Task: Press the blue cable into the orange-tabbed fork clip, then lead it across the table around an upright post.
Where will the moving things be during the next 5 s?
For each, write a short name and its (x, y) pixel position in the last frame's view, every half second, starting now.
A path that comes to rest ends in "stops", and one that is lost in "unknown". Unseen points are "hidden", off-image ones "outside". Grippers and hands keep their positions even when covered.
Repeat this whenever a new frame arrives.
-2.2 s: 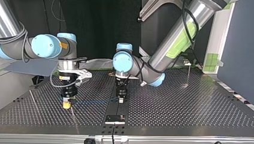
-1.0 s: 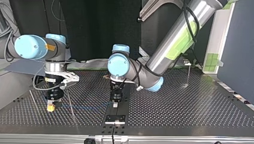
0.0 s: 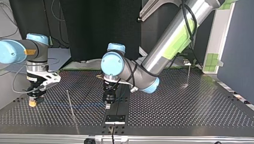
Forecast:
blue cable: (94, 105) (91, 102) (92, 98) (90, 97) (87, 99) (85, 100) (83, 102) (81, 98) (80, 92) (83, 86) (83, 84)
robot's left gripper: (108, 108) (104, 106) (104, 100) (104, 96) (105, 96) stops
robot's right gripper: (36, 101) (34, 98) (51, 88) (62, 81) (67, 75) (67, 69) (66, 65) (64, 60) (66, 54) (72, 47) (73, 47)

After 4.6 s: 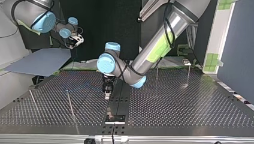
blue cable: (83, 84) (83, 84) (93, 71) (103, 57) (103, 55) (102, 53) (106, 50) (111, 47) (115, 43) (117, 42) (118, 41)
robot's left gripper: (107, 96) (107, 96) (108, 95) (108, 95) (101, 98) (96, 90) (91, 90) (76, 91) (74, 88) (72, 89) (81, 86)
robot's right gripper: (73, 47) (73, 47) (72, 46) (72, 46) (73, 50) (73, 52) stops

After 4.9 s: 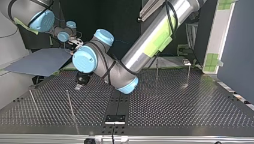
blue cable: (118, 41) (118, 41) (119, 41) (119, 41) (119, 41) (119, 44) (118, 49) (117, 54) (115, 58) (111, 61) (105, 61)
robot's left gripper: (79, 86) (88, 86) (87, 92) (87, 93) (87, 93) (87, 91) (88, 85) (95, 78) (96, 79) (98, 78) (95, 78)
robot's right gripper: (74, 52) (74, 52) (74, 52) (74, 52) (74, 52) (75, 53) (74, 59) (71, 64) (69, 69) (63, 76) (52, 83)

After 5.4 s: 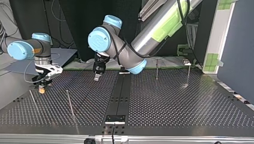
blue cable: (100, 61) (93, 61) (93, 59) (96, 61) (99, 64) (103, 64) (106, 66) (107, 68) (107, 69) (105, 76) (101, 83)
robot's left gripper: (97, 77) (97, 77) (91, 73) (88, 70) (80, 72) (80, 73) (87, 78) (90, 85) (93, 86) (87, 95) (81, 106)
robot's right gripper: (45, 89) (32, 95) (36, 89) (38, 90) (43, 91) (48, 92) (52, 92) (53, 92) (54, 92) (48, 95) (40, 98)

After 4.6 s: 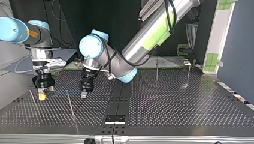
blue cable: (104, 77) (101, 85) (97, 92) (94, 98) (89, 101) (84, 102) (81, 102) (79, 104) (78, 105) stops
robot's left gripper: (84, 97) (81, 106) (84, 110) (92, 104) (95, 102) (99, 102) (99, 102) (100, 102) (101, 102) stops
robot's right gripper: (46, 95) (40, 98) (41, 97) (49, 92) (60, 83) (65, 75) (67, 70) (71, 65) (72, 59) stops

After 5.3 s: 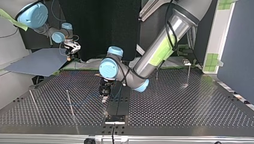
blue cable: (77, 105) (77, 101) (77, 97) stops
robot's left gripper: (103, 99) (104, 93) (109, 89) (107, 84) (99, 88) (79, 96) (80, 95) (84, 96) (88, 93) (88, 92) (89, 77)

